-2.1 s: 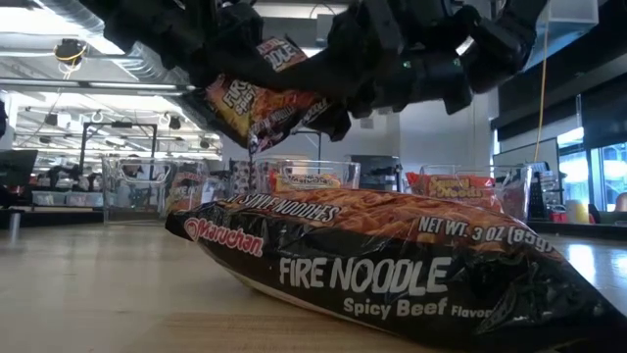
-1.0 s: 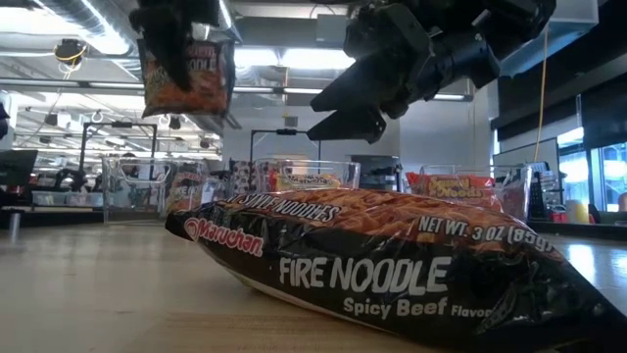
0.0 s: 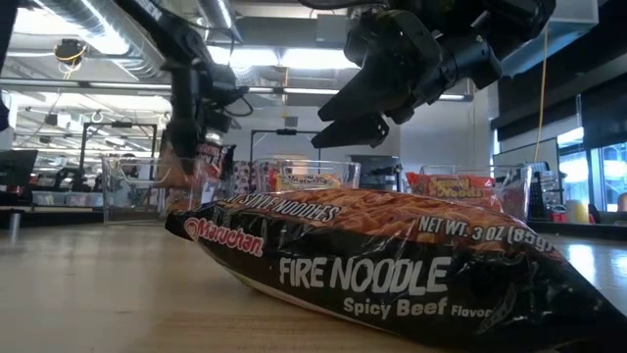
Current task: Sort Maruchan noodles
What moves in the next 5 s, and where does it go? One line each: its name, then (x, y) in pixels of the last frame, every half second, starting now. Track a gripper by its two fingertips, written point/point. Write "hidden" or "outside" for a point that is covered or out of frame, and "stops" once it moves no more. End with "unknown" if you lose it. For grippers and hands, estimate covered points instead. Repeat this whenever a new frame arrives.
black Fire Noodle packet: (196, 172) (196, 180) (195, 189) (194, 193) (193, 195) (193, 196) (193, 196) (193, 196) (193, 196) (193, 196) hidden
robot's left gripper: (191, 173)/(189, 173) (194, 194)/(192, 194) (195, 202)/(193, 204) (197, 199)/(195, 203) (201, 175)/(201, 179) (205, 158)/(206, 162) (226, 126)/(233, 125) (269, 103)/(272, 94) (266, 51)/(266, 31) (231, 98)/(219, 70) (223, 144)/(191, 105)
robot's right gripper: (319, 117)/(315, 143) (318, 118)/(315, 143) (316, 114)/(312, 140) (315, 111)/(312, 138) (318, 108)/(312, 137) (318, 107)/(312, 136) (313, 111)/(311, 137) (329, 111)/(323, 146) (373, 79)/(359, 135) (451, 91)/(428, 157) (460, 182)/(441, 222)

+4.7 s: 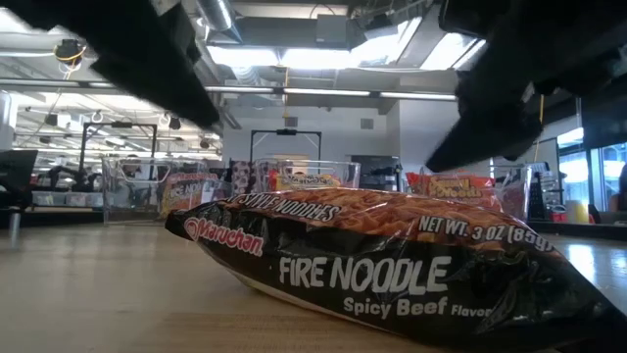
black Fire Noodle packet: (397, 267) (404, 267) (401, 262) (353, 262) (362, 259) (363, 256) (355, 249) (340, 209) (321, 129) (301, 151) (290, 143)
robot's left gripper: (219, 116)/(192, 79) (224, 157)/(193, 125) (240, 231)/(223, 236) (224, 152)/(211, 136) (235, 244)/(226, 255) (240, 251)/(232, 265) (245, 247)/(240, 260) (247, 233)/(238, 244) (178, 80)/(141, 46) (213, 98)/(203, 68) (245, 118)/(247, 99)
robot's right gripper: (457, 105)/(434, 167) (460, 194)/(441, 229) (478, 225)/(443, 264) (432, 137)/(434, 200) (397, 191)/(420, 268) (373, 191)/(407, 268) (283, 174)/(328, 272) (271, 188)/(298, 246) (271, 83)/(278, 133) (280, 128)/(279, 134) (284, 155)/(280, 151)

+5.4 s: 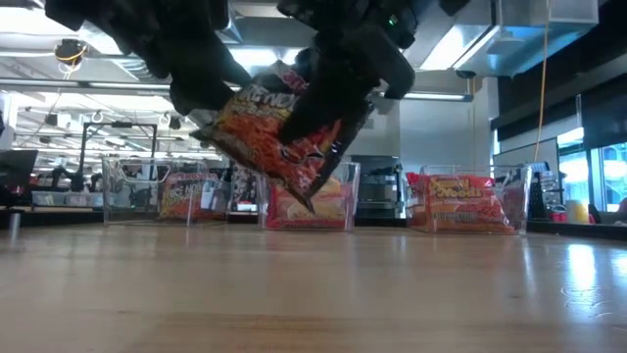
black Fire Noodle packet: (284, 130) (258, 104) (269, 87) (282, 56) (294, 23) (300, 4) (302, 3) (308, 41) (313, 78) (302, 80) (302, 85)
robot's left gripper: (250, 110)/(249, 84) (254, 117)/(246, 87) (256, 109)/(253, 93) (261, 99)/(257, 86) (300, 30)/(299, 14) (311, 9)/outside outside (287, 17)/outside (258, 15)/outside (305, 21)/outside (309, 73)/(306, 49)
robot's right gripper: (282, 140)/(278, 136) (251, 106)/(250, 106) (253, 103)/(254, 105) (371, 106)/(364, 113) (341, 40)/(338, 69) outside/(321, 20) outside/(317, 13) (317, 19)/(317, 31) (321, 90)/(323, 98) (309, 93)/(311, 102) (310, 99)/(312, 107)

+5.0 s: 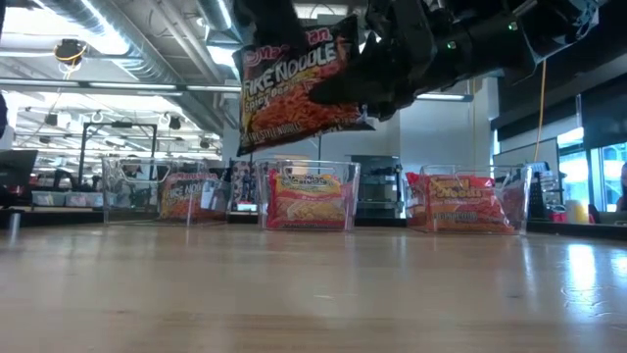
black Fire Noodle packet: (302, 85) (303, 87) (282, 80) (244, 77) (197, 97) (191, 152) (192, 181) (191, 192) stops
clear plastic bin: (167, 191) (167, 191) (167, 191) (167, 191) (167, 191) (167, 191) (172, 192) (179, 192) stops
robot's left gripper: (309, 73)/(306, 49) (300, 109)/(297, 93) (298, 104)/(296, 98) (237, 85)/(233, 81) (187, 105)/(185, 105) (186, 154)/(186, 155) (190, 182)/(190, 182) (195, 199)/(194, 199) (195, 183)/(194, 184) (198, 178)/(198, 180) (194, 176)/(193, 180)
robot's right gripper: (310, 99)/(312, 107) (311, 102)/(313, 110) (307, 91)/(311, 106) (327, 43)/(327, 68) (325, 54)/(327, 77) (327, 56)/(327, 80) (333, 66)/(331, 89) (331, 65)/(330, 88) (330, 62)/(329, 86) (328, 57)/(328, 82) (329, 57)/(328, 82)

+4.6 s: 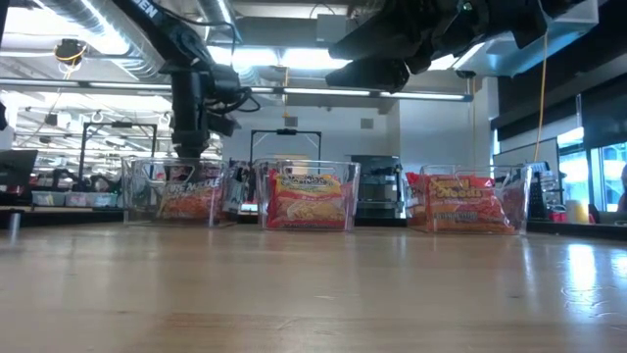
black Fire Noodle packet: hidden hidden hidden hidden hidden hidden hidden hidden (69, 242) (219, 243) (301, 243)
robot's left gripper: (196, 178)/(195, 180) (194, 176)/(193, 180) (203, 143)/(204, 146) (213, 93)/(210, 80) (124, 50)/(123, 23) outside outside outside (51, 204)/outside (301, 96)/(277, 86) (210, 127)/(178, 92)
robot's right gripper: (328, 57)/(328, 82) (329, 57)/(328, 82) (328, 57)/(328, 81) (326, 40)/(324, 71) outside/(333, 42) outside/(335, 44) outside/(338, 36) outside/(338, 36) outside/(338, 39) outside/(352, 59) (335, 173)/(347, 190)

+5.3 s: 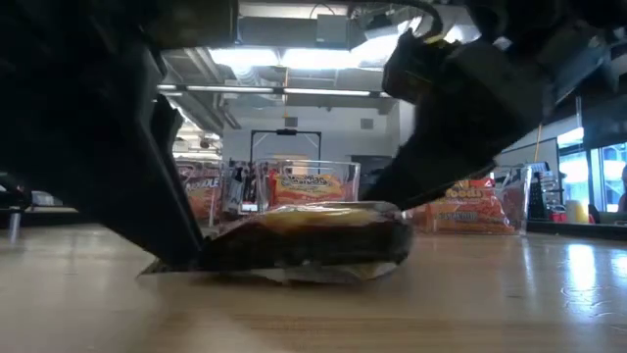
black Fire Noodle packet: (289, 243) (404, 274) (404, 274) (380, 258) (325, 234) (276, 229) (279, 228) (282, 227) stops
robot's left gripper: (198, 247)/(190, 258) (211, 191)/(219, 202) (221, 133)/(205, 112) (242, 260)/(232, 276) (222, 201)/(227, 215) (254, 155)/(264, 155) (221, 180)/(224, 186) (260, 146)/(273, 145) (261, 248)/(273, 267) (275, 126)/(290, 129) (261, 235)/(272, 254)
robot's right gripper: (363, 210)/(363, 220) (448, 167)/(410, 214) (451, 185)/(429, 205) (464, 258)/(438, 254) (491, 212)/(464, 215) (361, 171)/(377, 173) (375, 240)/(385, 242) (337, 170)/(350, 181) (306, 174)/(324, 185) (283, 183)/(300, 201) (280, 200)/(296, 222)

